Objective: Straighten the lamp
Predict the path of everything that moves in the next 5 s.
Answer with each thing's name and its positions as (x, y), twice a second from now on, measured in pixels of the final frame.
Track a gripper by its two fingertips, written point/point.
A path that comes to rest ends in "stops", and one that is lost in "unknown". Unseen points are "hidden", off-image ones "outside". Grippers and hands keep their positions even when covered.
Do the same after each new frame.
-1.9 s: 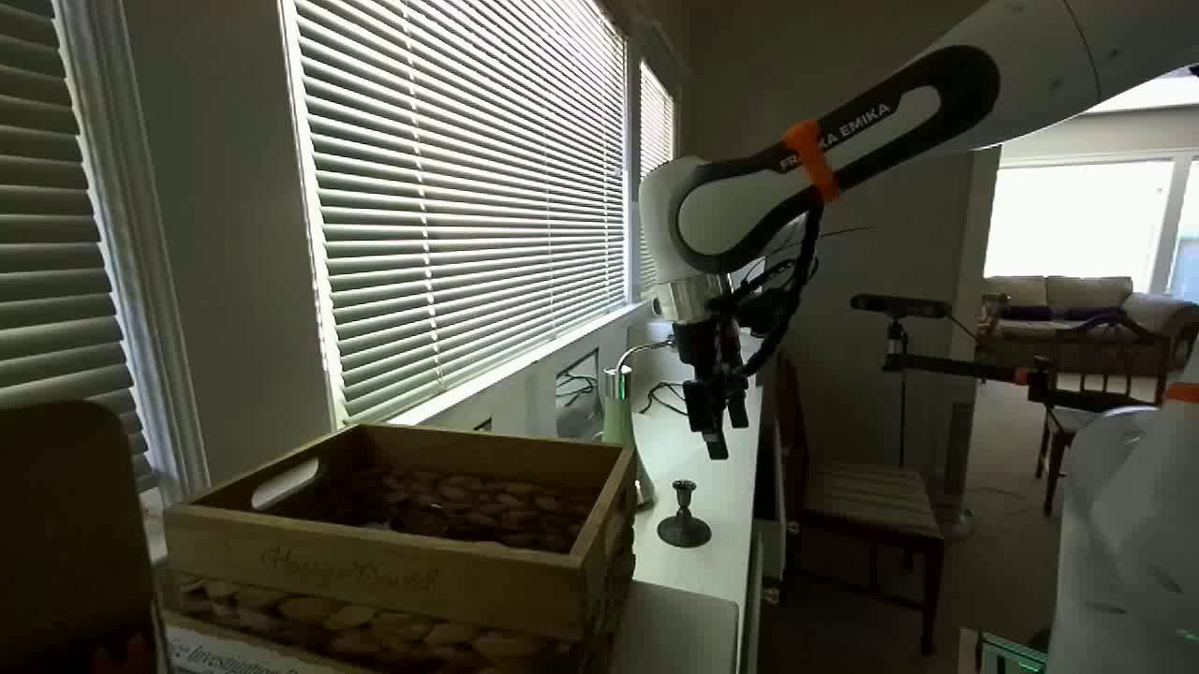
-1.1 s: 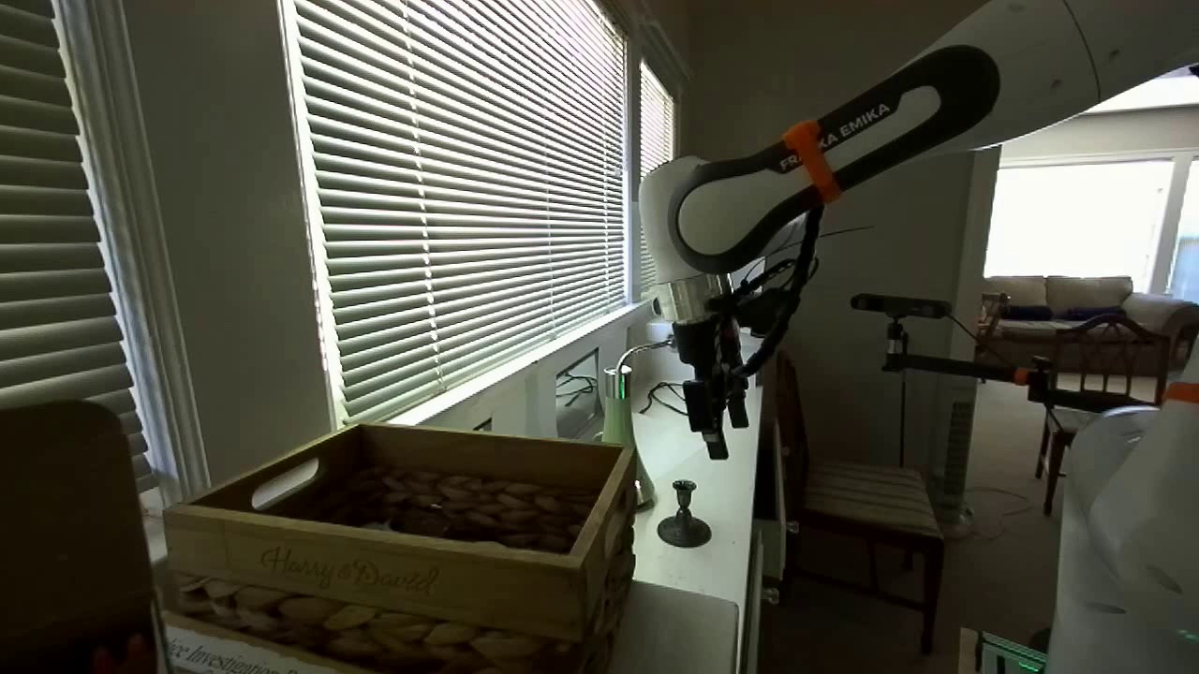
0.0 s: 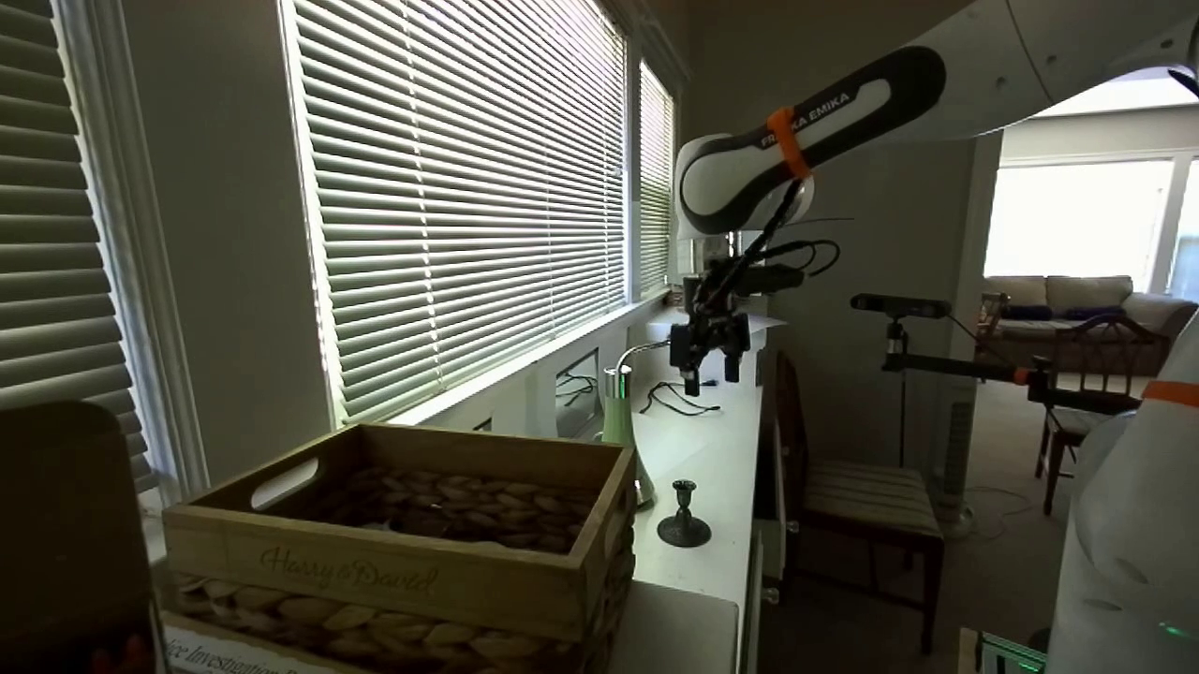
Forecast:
gripper: (731, 381)/(695, 395) (700, 333)/(656, 330) (686, 324)/(641, 312) (690, 340)/(648, 321) (689, 336)/(647, 317) (679, 334)/(644, 312) (674, 342)/(643, 318) (675, 352)/(647, 327) (668, 354)/(653, 341) stops

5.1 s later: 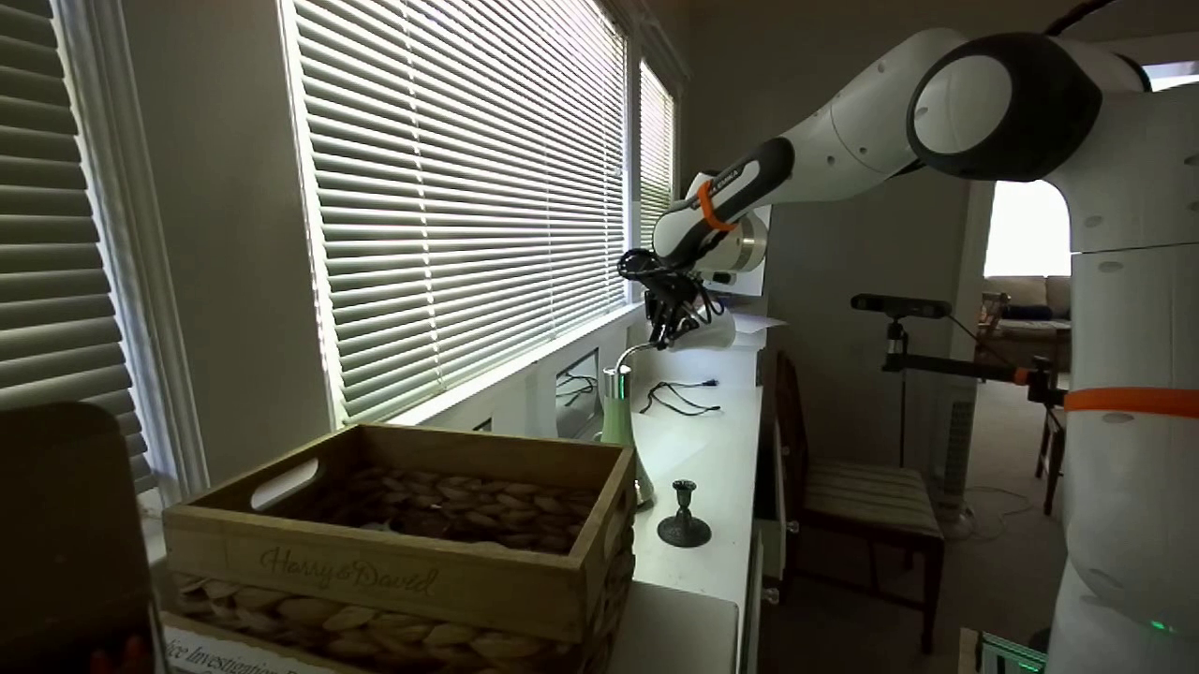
gripper: (662, 350)/(655, 343) (661, 352)/(654, 345) (660, 350)/(655, 346) (656, 343)/(650, 340) (648, 338)/(642, 336) (637, 331)/(631, 330) (643, 330)/(636, 328) (657, 329)/(651, 327) (656, 326)/(650, 324) (651, 316)/(645, 315) (656, 305)/(642, 303)

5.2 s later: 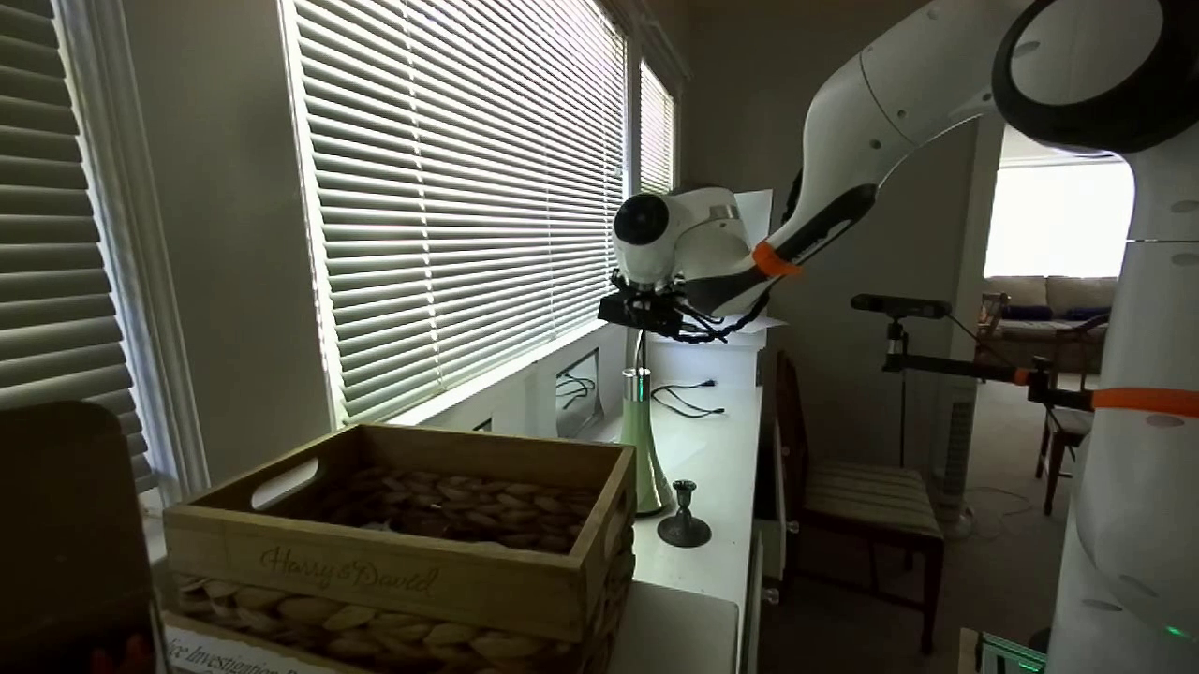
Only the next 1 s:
gripper: (662, 300)/(639, 295) (673, 324)/(627, 313) (704, 334)/(654, 327)

